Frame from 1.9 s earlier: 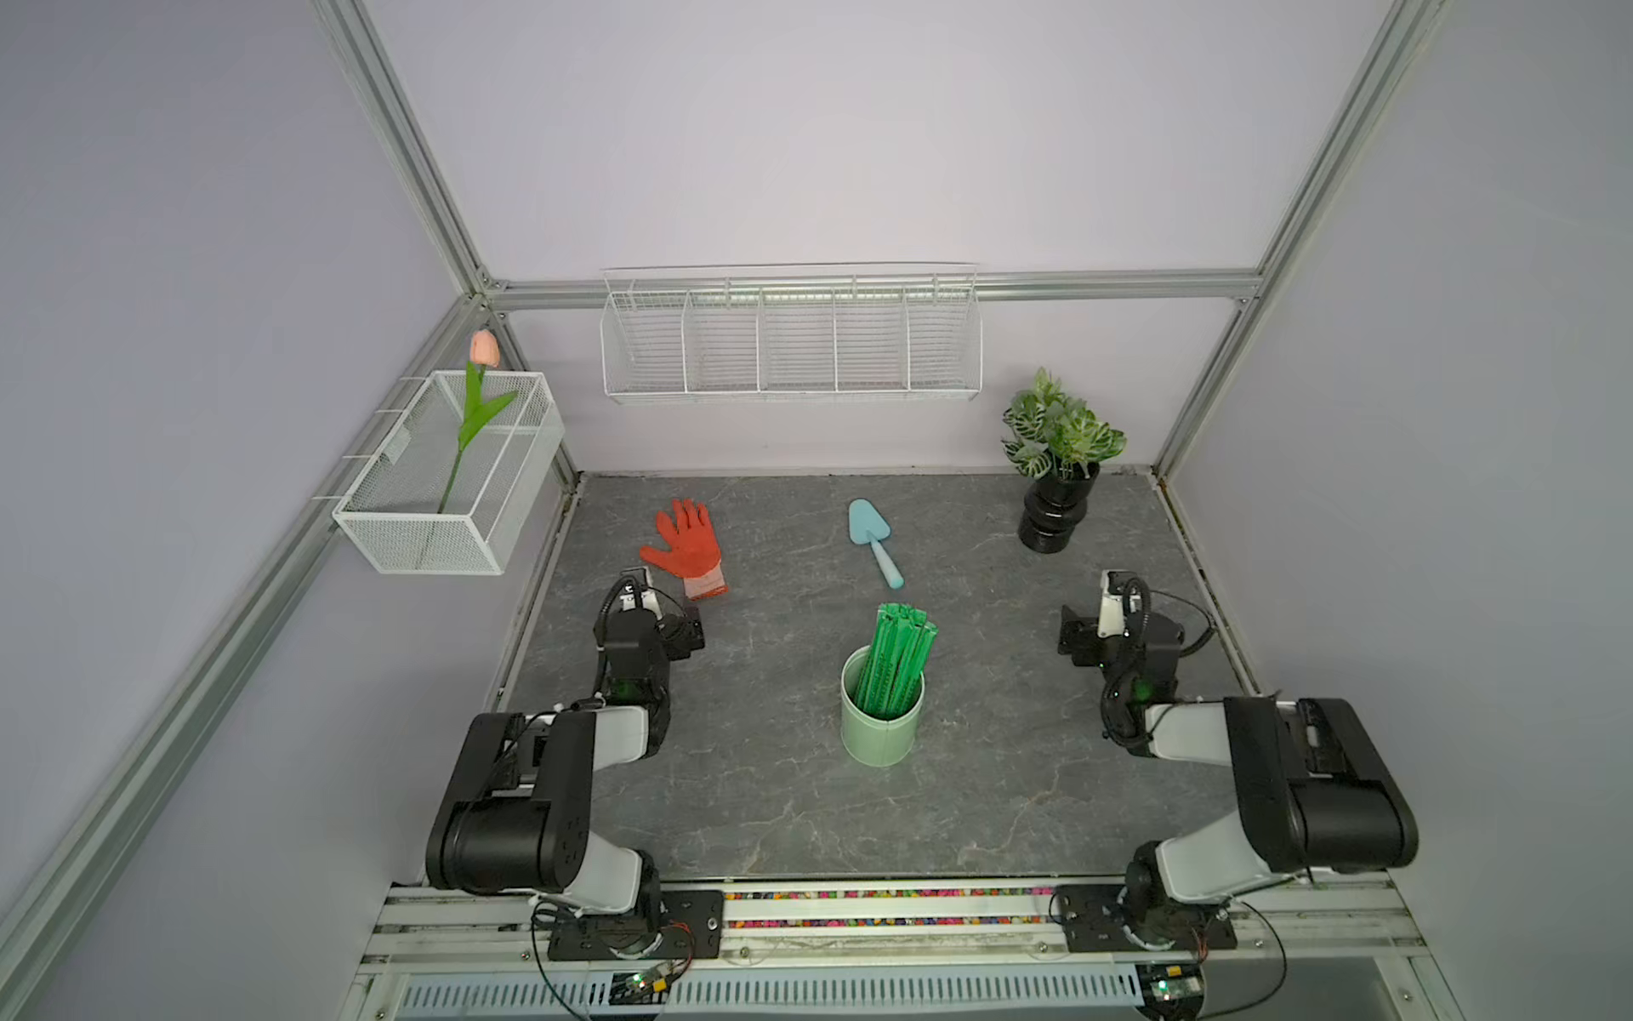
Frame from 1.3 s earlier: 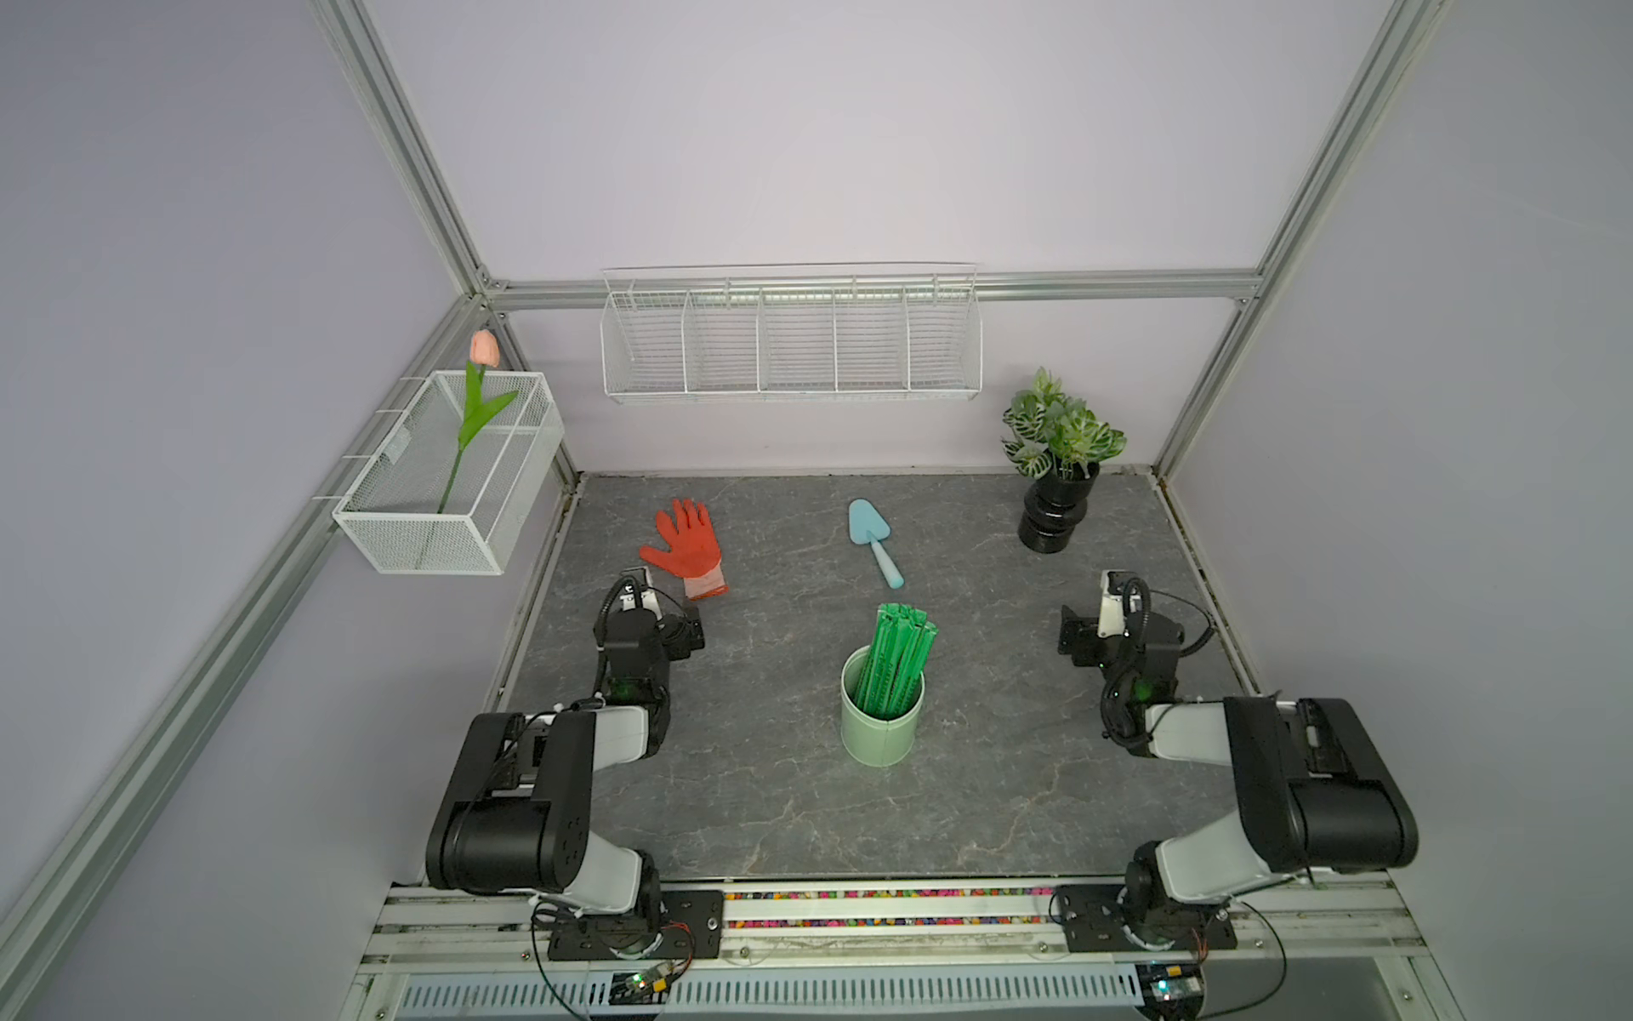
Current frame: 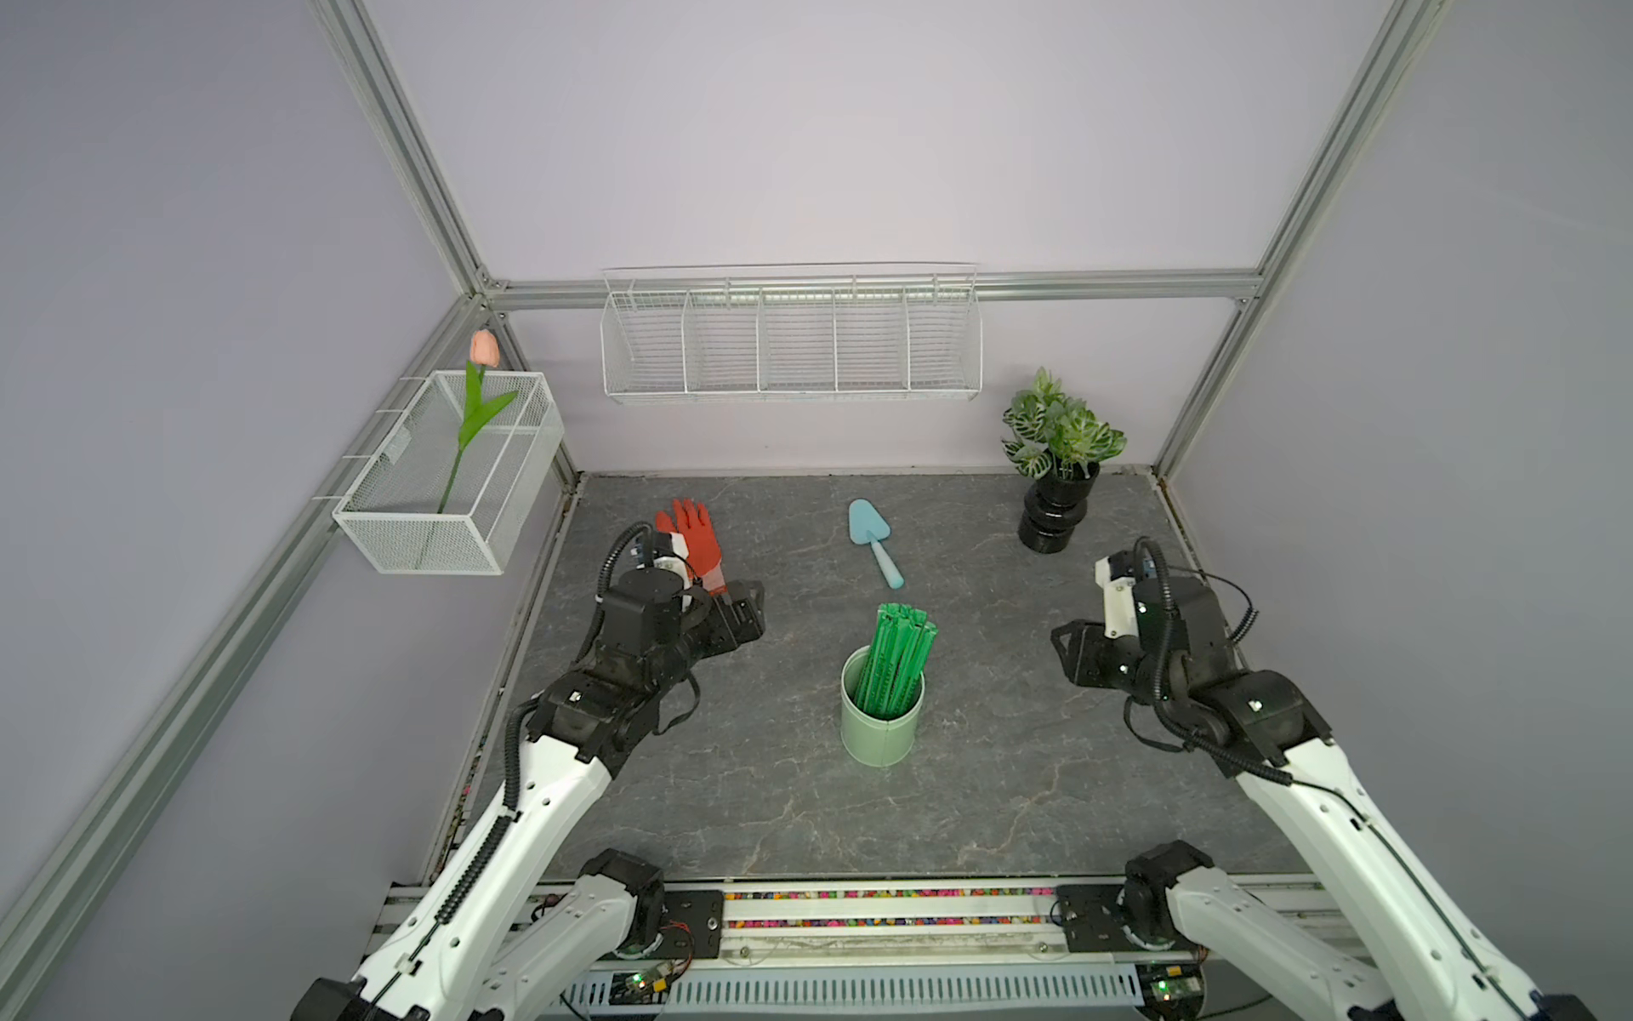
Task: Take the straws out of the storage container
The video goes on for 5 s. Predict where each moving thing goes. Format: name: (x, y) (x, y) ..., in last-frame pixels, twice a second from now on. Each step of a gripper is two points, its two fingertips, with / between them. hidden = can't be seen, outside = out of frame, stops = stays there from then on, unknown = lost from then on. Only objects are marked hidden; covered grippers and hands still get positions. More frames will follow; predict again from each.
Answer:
light green cup: (880, 710) (880, 710) (880, 710) (877, 695) (873, 677) (868, 660) stops
green straw: (903, 682) (903, 682) (903, 682) (899, 667) (894, 648) (889, 629) stops
green straw: (896, 679) (896, 679) (896, 679) (891, 664) (886, 645) (881, 627) stops
green straw: (893, 674) (893, 674) (893, 674) (889, 660) (884, 642) (879, 624) stops
green straw: (888, 679) (888, 679) (888, 679) (884, 665) (879, 647) (874, 629) stops
robot's left gripper: (696, 605)/(758, 586) (758, 685)/(759, 684) (799, 719)/(800, 719) (816, 729)/(817, 729) (834, 717)/(835, 717) (851, 716)/(852, 716) (798, 667)/(815, 664) (758, 643)/(806, 642) (763, 651)/(805, 649) stops
robot's right gripper: (1052, 634)/(1078, 636) (986, 724)/(989, 724) (929, 749)/(933, 750) (901, 745)/(905, 746) (894, 713)/(899, 715) (896, 683)/(905, 686) (948, 639)/(974, 637) (923, 612)/(949, 608) (908, 598)/(929, 594) (893, 601)/(910, 597) (888, 600)/(897, 598)

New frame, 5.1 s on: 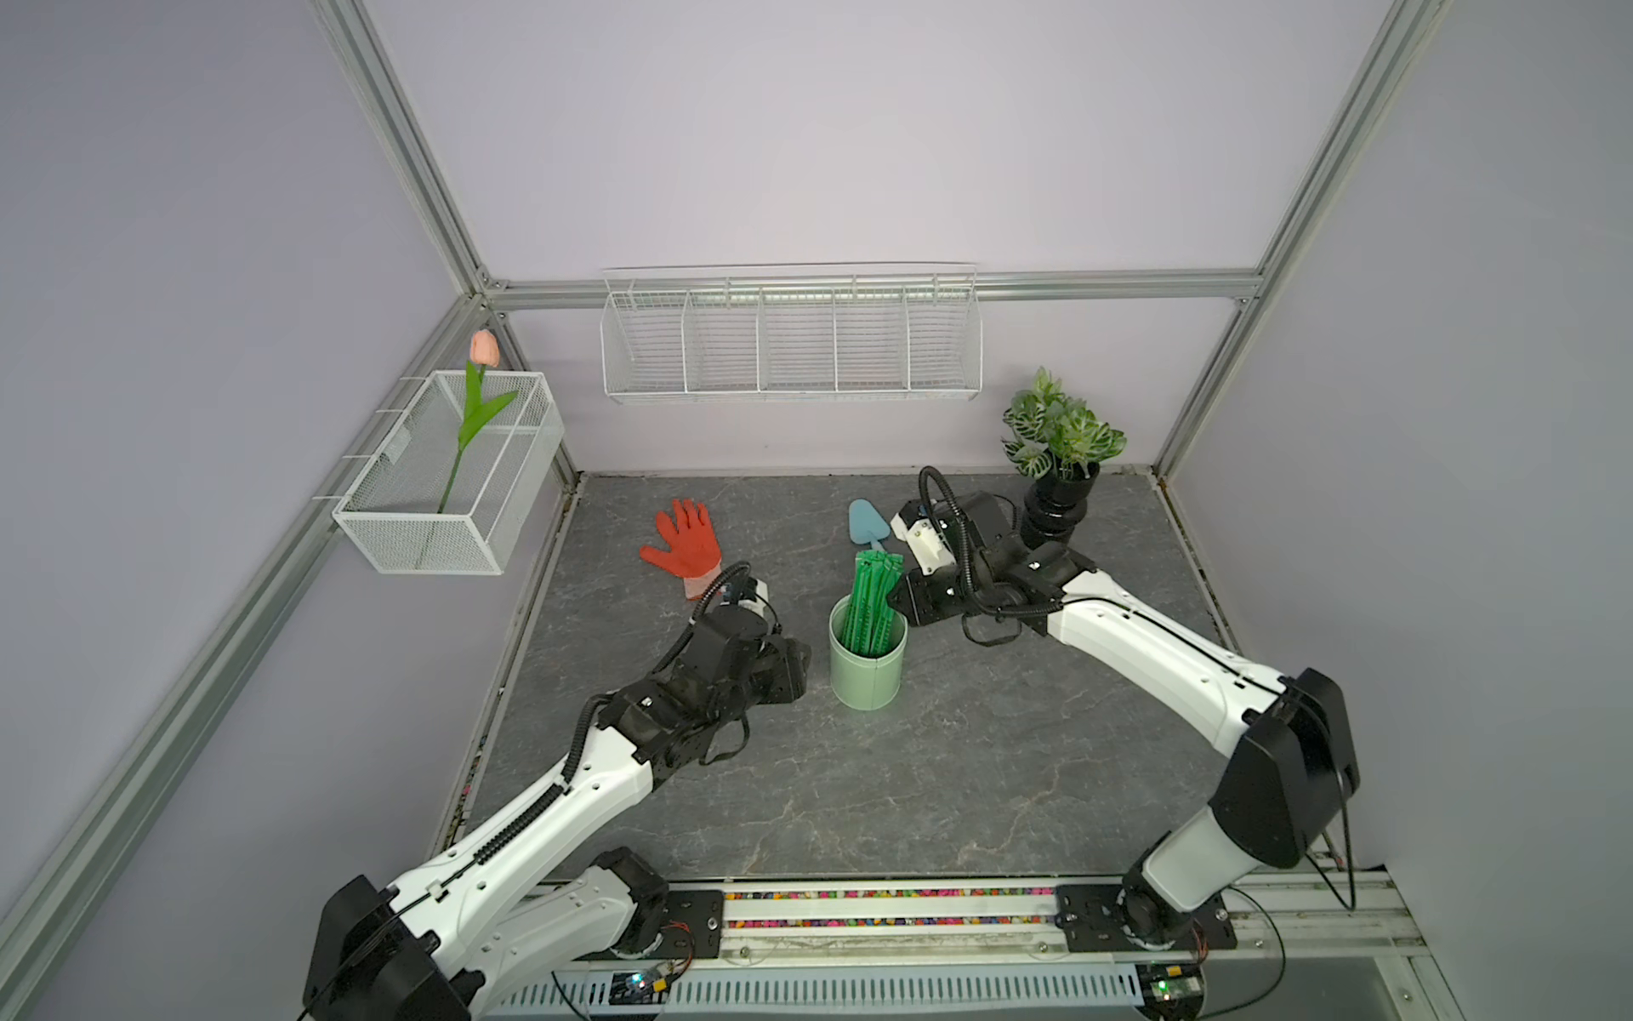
green straw: (885, 625) (888, 620) (897, 600) (958, 611) (982, 686) (974, 695) stops
robot's left gripper: (771, 654)/(808, 651) (774, 655)/(809, 652) (775, 655)/(810, 652) (780, 632)/(816, 632) (796, 591)/(832, 599) (794, 605)/(830, 614) stops
robot's right gripper: (887, 601)/(894, 599) (891, 602)/(895, 600) (902, 566)/(907, 565) (967, 558)/(971, 557) (984, 626)/(989, 626) (968, 631)/(973, 631) (963, 637)/(971, 637) (960, 644)/(972, 645) (917, 602)/(939, 594) (892, 611)/(913, 604) (877, 600)/(895, 595)

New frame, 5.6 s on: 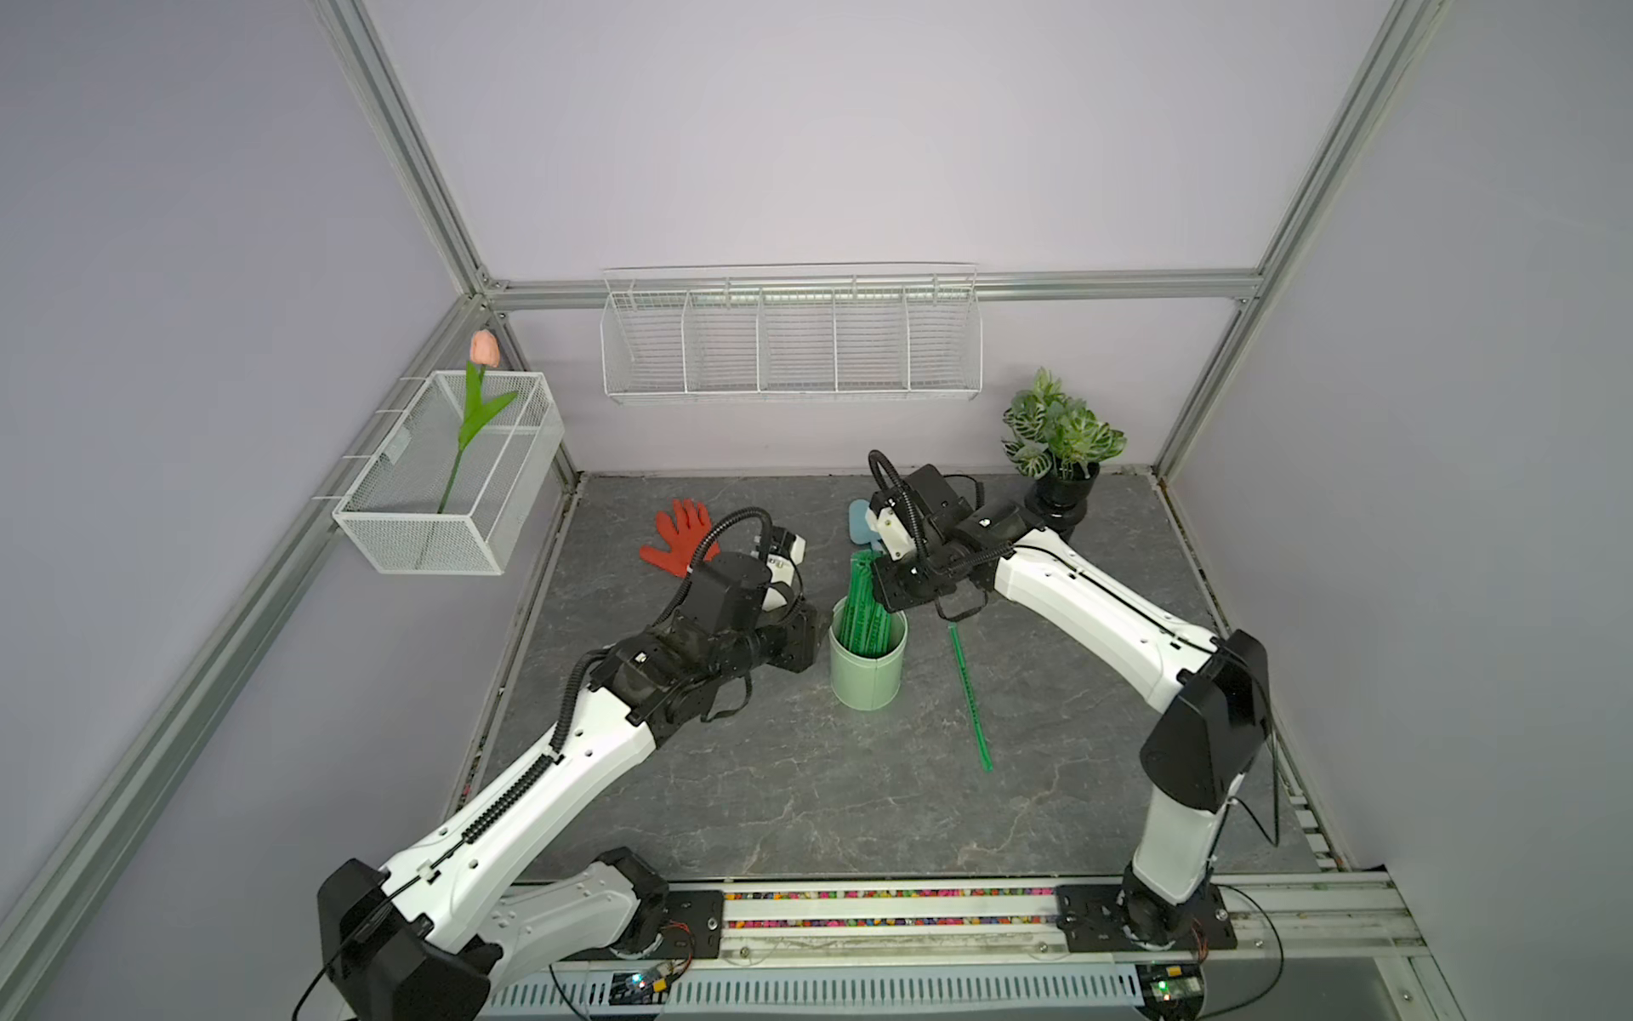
green straw: (880, 623) (881, 620) (882, 618) (883, 615) (885, 607) (895, 599) (925, 578) (966, 575) (1008, 630) (1028, 676) (1017, 696)
robot's right gripper: (875, 596)/(885, 593) (880, 600)/(886, 598) (884, 595)/(890, 593) (885, 580)/(891, 578) (878, 566)/(885, 563) (898, 570)/(903, 567) (934, 545)/(939, 542) (987, 518)/(993, 517) (1030, 572)/(1035, 571) (1017, 620)/(1023, 619) (1009, 631)/(1016, 630)

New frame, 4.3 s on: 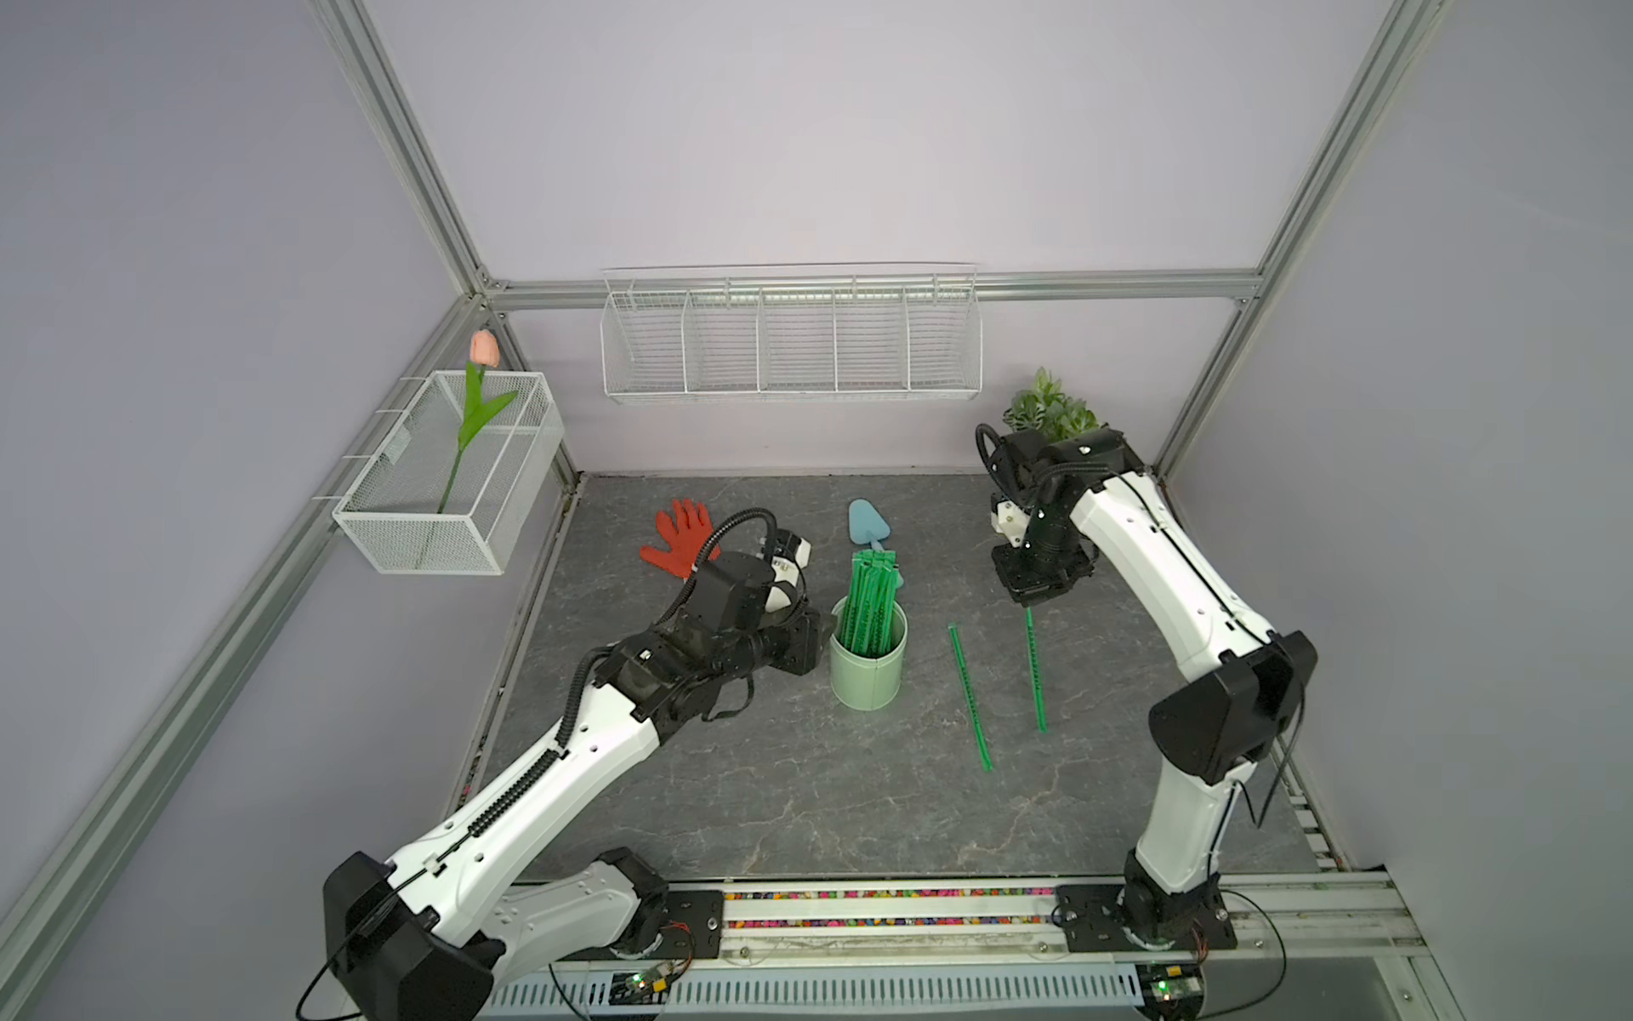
green straw: (1033, 664) (1021, 694) (1011, 699) stops
robot's right gripper: (1026, 602)/(1032, 601) (1014, 628)/(1020, 627) (1002, 634)/(1008, 633) (994, 636)/(1002, 636) (983, 640)/(998, 639) (928, 596)/(951, 588) (901, 602)/(921, 596) (886, 594)/(906, 587) (883, 597)/(892, 594) (883, 596)/(888, 594) (892, 579)/(896, 577)

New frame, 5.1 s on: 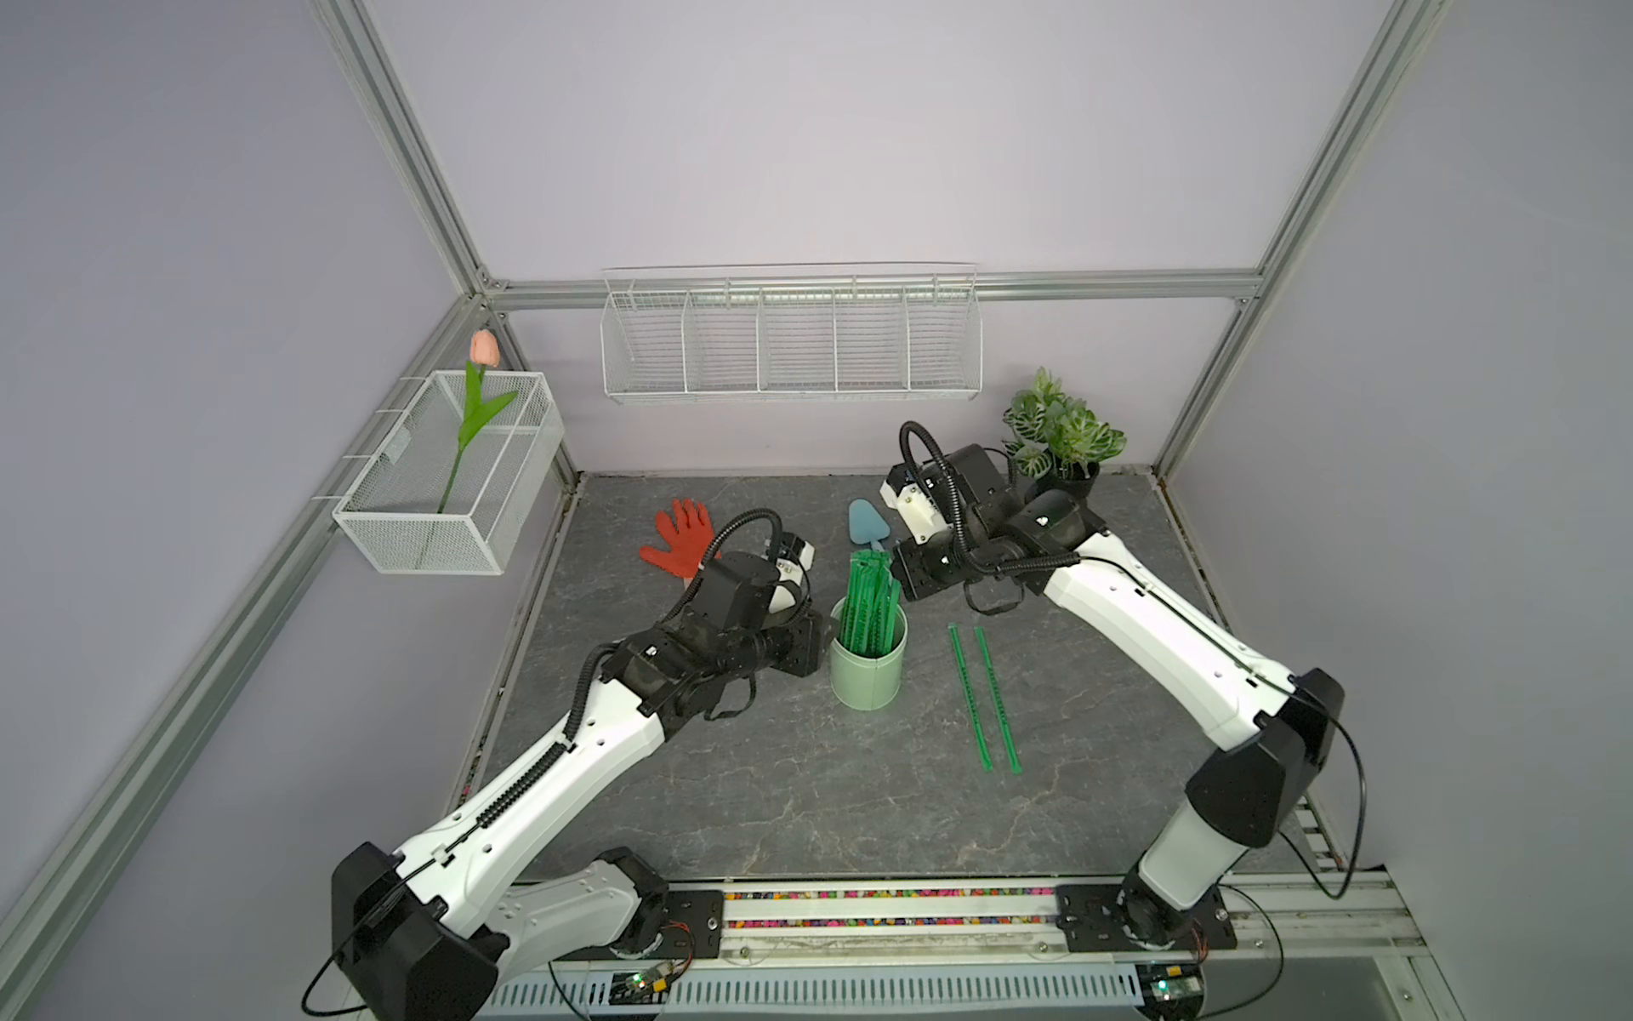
green straw: (888, 607) (921, 564) (1036, 615) (1044, 692) (1031, 699) (1024, 699) stops
robot's right gripper: (892, 572)/(896, 571) (931, 518)/(934, 516) (1038, 561)/(1042, 560) (1033, 630)/(1036, 629) (1018, 642)/(1022, 642) (1008, 644)/(1012, 643) (1002, 646)/(1012, 645) (992, 628)/(1013, 625) (921, 599)/(947, 589) (888, 600)/(909, 591) (874, 593)/(890, 587)

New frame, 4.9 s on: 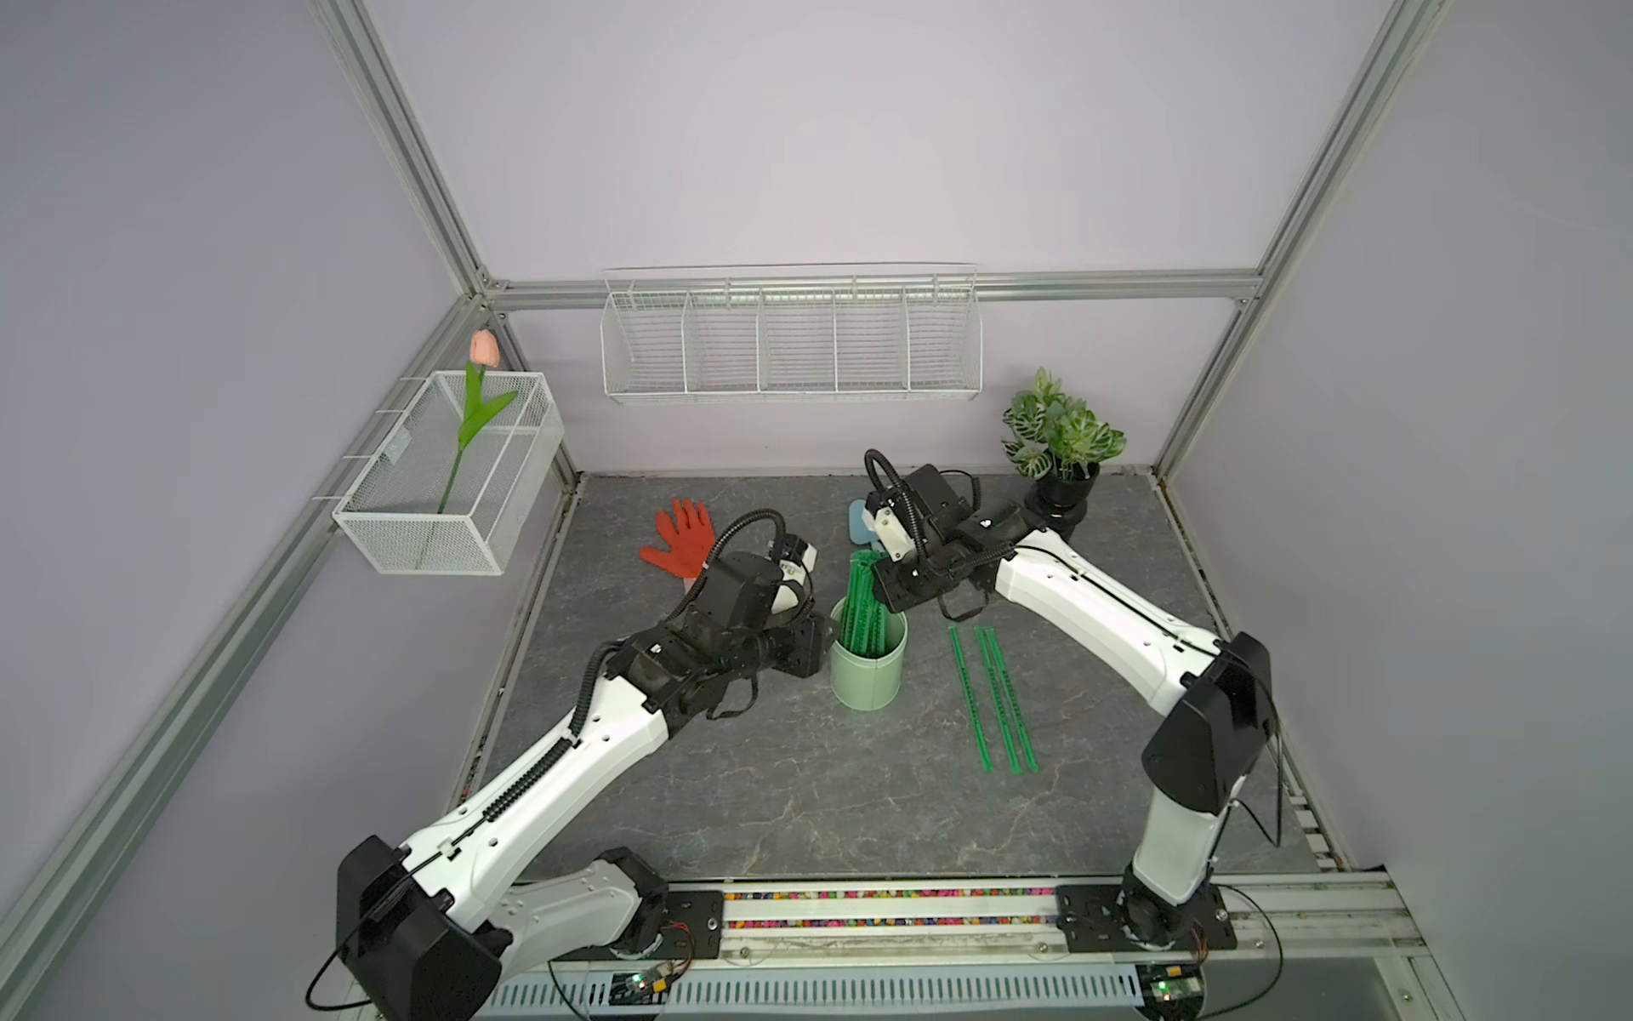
green straw: (873, 625) (873, 625) (873, 625) (891, 618) (910, 610) (929, 602) (999, 632) (1049, 687) (1055, 699) stops
robot's right gripper: (875, 594)/(892, 587) (876, 588)/(884, 584) (880, 593)/(886, 591) (887, 597)/(892, 594) (902, 564)/(907, 562) (950, 566)/(955, 564) (1050, 592)/(1056, 590) (1070, 645)/(1076, 644) (1053, 646)/(1059, 645) (1037, 630)/(1043, 629) (1033, 641)/(1040, 639)

